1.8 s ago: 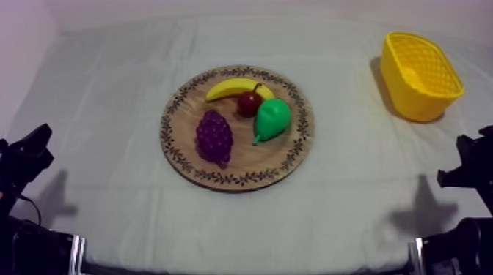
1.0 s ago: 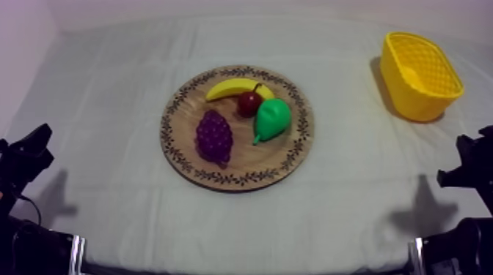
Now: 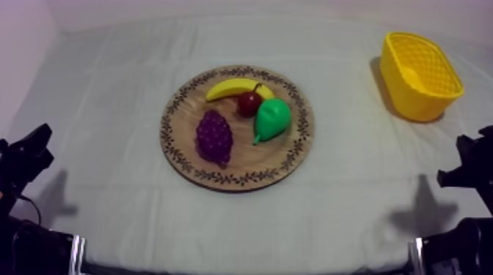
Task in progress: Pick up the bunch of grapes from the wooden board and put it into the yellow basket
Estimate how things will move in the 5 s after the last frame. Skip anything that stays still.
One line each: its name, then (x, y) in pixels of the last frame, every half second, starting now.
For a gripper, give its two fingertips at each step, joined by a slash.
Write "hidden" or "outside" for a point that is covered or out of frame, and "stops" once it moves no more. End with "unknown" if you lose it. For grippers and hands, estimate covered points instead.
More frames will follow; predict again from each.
robot's right gripper: (465, 142)/(465, 142) (465, 142)/(465, 142) (465, 142)/(465, 142) (465, 142)/(465, 142) (465, 142)/(465, 142) (466, 133)/(466, 133) (457, 70)/(457, 70) (385, 11)/(385, 11) outside (232, 8)/(232, 8) (212, 55)/(212, 55)

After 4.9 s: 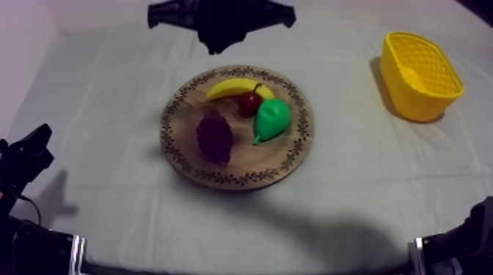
purple bunch of grapes: (214, 137) (214, 137) (214, 137) (214, 137) (214, 137) (237, 98) (266, 48) (355, 12) (429, 8) (443, 33) (430, 60)
robot's right gripper: (214, 46)/(214, 46) (204, 75)/(219, 69) (186, 87)/(237, 69) (187, 116)/(241, 93) (189, 142)/(238, 121) (200, 138)/(233, 124) (219, 80)/(257, 66) outside outside (429, 26)/(456, 29) (416, 53)/(441, 56)

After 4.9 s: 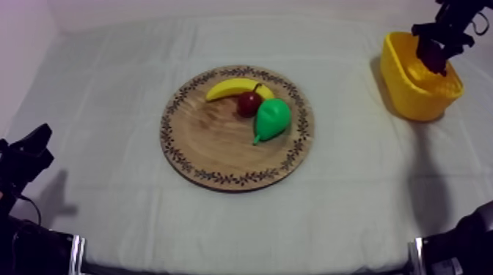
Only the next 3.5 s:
purple bunch of grapes: (432, 56) (424, 78) (419, 79) stops
robot's right gripper: (418, 47)/(444, 51) (404, 59)/(439, 61) (427, 41)/(463, 42) (463, 37)/(491, 40) (473, 80)/(492, 80) (467, 124)/(470, 124) (458, 134)/(459, 134) (455, 138)/(456, 138)

